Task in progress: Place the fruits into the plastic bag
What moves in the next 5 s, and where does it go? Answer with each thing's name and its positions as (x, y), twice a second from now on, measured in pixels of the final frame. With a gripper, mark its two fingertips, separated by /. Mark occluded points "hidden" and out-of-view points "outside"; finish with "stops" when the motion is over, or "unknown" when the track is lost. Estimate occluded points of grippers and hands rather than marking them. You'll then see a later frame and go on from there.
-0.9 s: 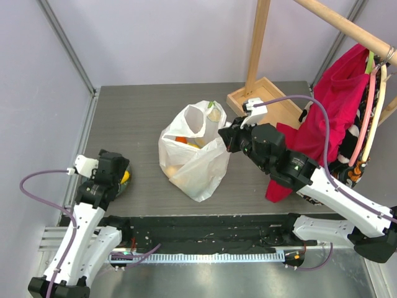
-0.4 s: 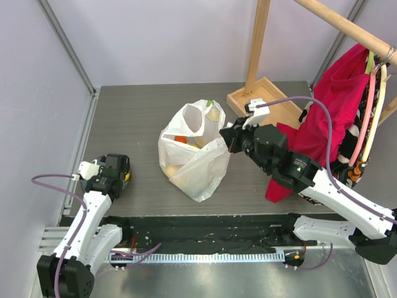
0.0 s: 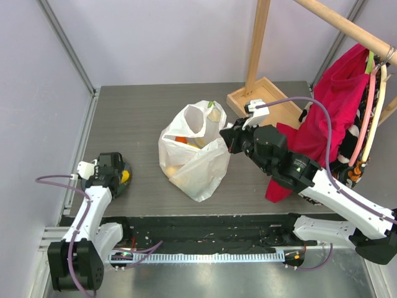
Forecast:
long yellow fruit: (119, 173) (118, 172) (117, 171) (116, 164) (146, 135) (196, 124) (215, 131) (207, 145) (202, 145) stops
robot's left gripper: (111, 189)/(117, 167) (110, 182)/(119, 163) (110, 175)/(114, 167) (107, 173)/(112, 165) (132, 125)/(141, 120) (204, 124)/(212, 129) (210, 132)/(218, 137) (196, 146)/(208, 154) (194, 136)/(212, 147) (174, 112)/(198, 124) (178, 124)/(179, 124)

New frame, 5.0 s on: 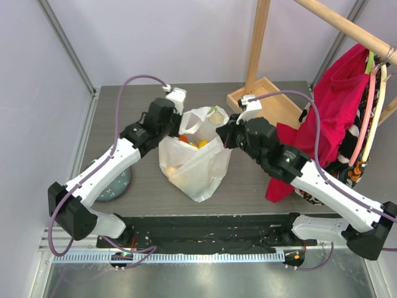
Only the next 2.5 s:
long yellow fruit: (202, 146) hidden (193, 120) (193, 124) stops
white plastic bag: (195, 152) (198, 127) (202, 124) stops
robot's left gripper: (178, 124)/(179, 124) (147, 99)/(148, 99) (153, 123)/(154, 123) (145, 117)/(164, 112) (134, 113)/(154, 108) (114, 126)/(137, 120)
robot's right gripper: (219, 128)/(219, 128) (229, 74)/(229, 74) (227, 89)/(228, 89) (219, 88)/(238, 86) (232, 97)/(254, 96) (240, 125)/(261, 124)

